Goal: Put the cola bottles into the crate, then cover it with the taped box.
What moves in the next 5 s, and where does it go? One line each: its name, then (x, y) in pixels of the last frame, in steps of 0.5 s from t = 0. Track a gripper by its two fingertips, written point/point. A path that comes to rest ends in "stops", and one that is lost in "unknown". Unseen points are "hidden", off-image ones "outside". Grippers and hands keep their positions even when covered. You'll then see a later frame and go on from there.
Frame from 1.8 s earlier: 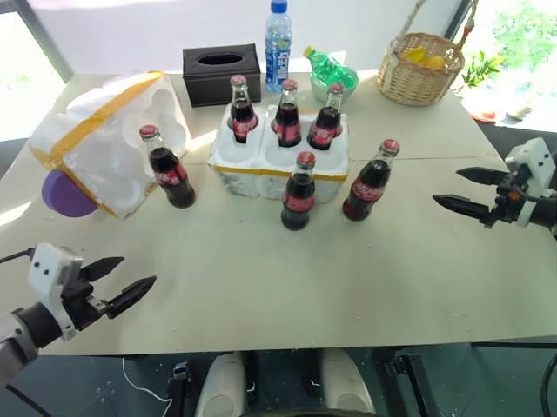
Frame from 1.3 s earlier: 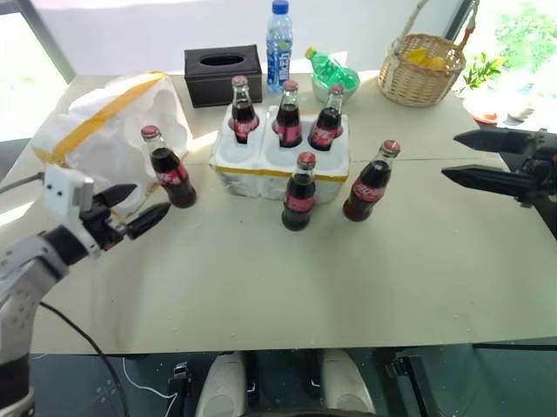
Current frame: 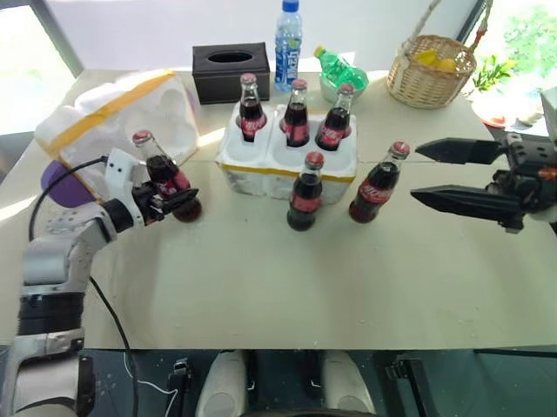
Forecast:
glass cola bottle: (171, 181) (213, 160) (265, 145) (293, 140) (293, 147) (299, 147) stops
glass cola bottle: (306, 195) (306, 195) (306, 195) (305, 195) (308, 195) (314, 195) (314, 195) (305, 193) (275, 171) (241, 99) (242, 116)
left gripper: (174, 177)/(198, 190) (214, 161)/(238, 177) (266, 150)/(285, 167) (282, 125)/(299, 148) (255, 131)/(264, 165) (282, 171)/(288, 206) (307, 181)/(315, 213) (311, 181)/(320, 212) (281, 160)/(290, 187) (246, 93)/(260, 110) (226, 90)/(239, 113)
right gripper: (414, 150)/(410, 193) (419, 149)/(408, 188) (425, 149)/(406, 185) (424, 146)/(401, 181) (415, 144)/(394, 177) (413, 148)/(392, 179) (415, 147)/(393, 177) (415, 148)/(393, 179) (411, 154)/(390, 187) (403, 155)/(385, 190) (411, 166)/(390, 197)

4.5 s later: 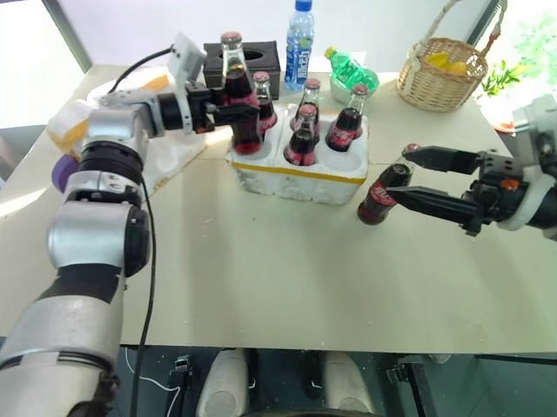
glass cola bottle: (301, 147) (297, 147) (294, 147) (291, 147) (289, 147) (287, 147) (286, 147) (285, 147) (278, 148) (283, 147) (289, 147)
glass cola bottle: (241, 99) (242, 116) (243, 132) (246, 142) (243, 142) (240, 142) (238, 142) (237, 143) (230, 143) (235, 142) (241, 142)
glass cola bottle: (386, 189) (383, 188) (380, 187) (380, 180) (394, 145) (407, 111) (370, 104) (327, 144) (318, 150) (325, 151) (332, 152)
white foam box with yellow tape: (130, 136) (125, 138) (121, 140) (120, 140) (118, 141) (115, 142) (113, 143) (110, 144) (104, 146) (112, 142) (119, 138)
left gripper: (246, 93)/(260, 110) (226, 90)/(239, 113) (205, 87)/(219, 116) (200, 129)/(209, 160) (209, 142)/(221, 175) (219, 155)/(233, 190) (223, 158)/(239, 193) (188, 148)/(208, 185) (0, 148)/(28, 185) (42, 158)/(61, 187) (84, 169)/(95, 189)
right gripper: (403, 155)/(385, 190) (411, 166)/(390, 197) (419, 178)/(395, 203) (420, 185)/(392, 202) (410, 151)/(382, 166) (400, 117)/(373, 131) (361, 109)/(334, 122) (348, 133)/(320, 152) (412, 105)/(390, 131) (415, 114)/(393, 143) (418, 123)/(396, 155)

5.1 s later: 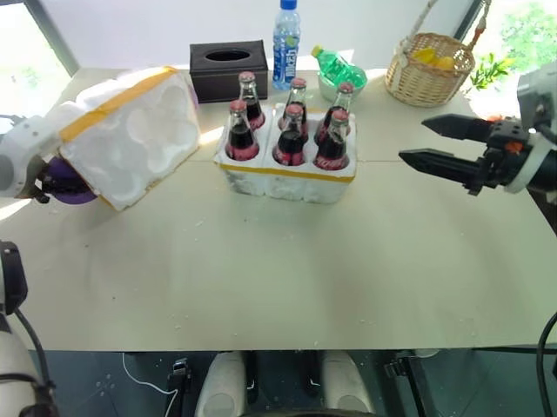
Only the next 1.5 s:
white foam box with yellow tape: (119, 138) (120, 66) (259, 22) (300, 80)
left gripper: (85, 169)/(96, 188) (87, 110)/(96, 125) (169, 10)/(167, 26) (219, 40)/(218, 55)
right gripper: (421, 123)/(399, 154) (427, 128)/(405, 158) (430, 124)/(406, 155) (426, 134)/(401, 162)

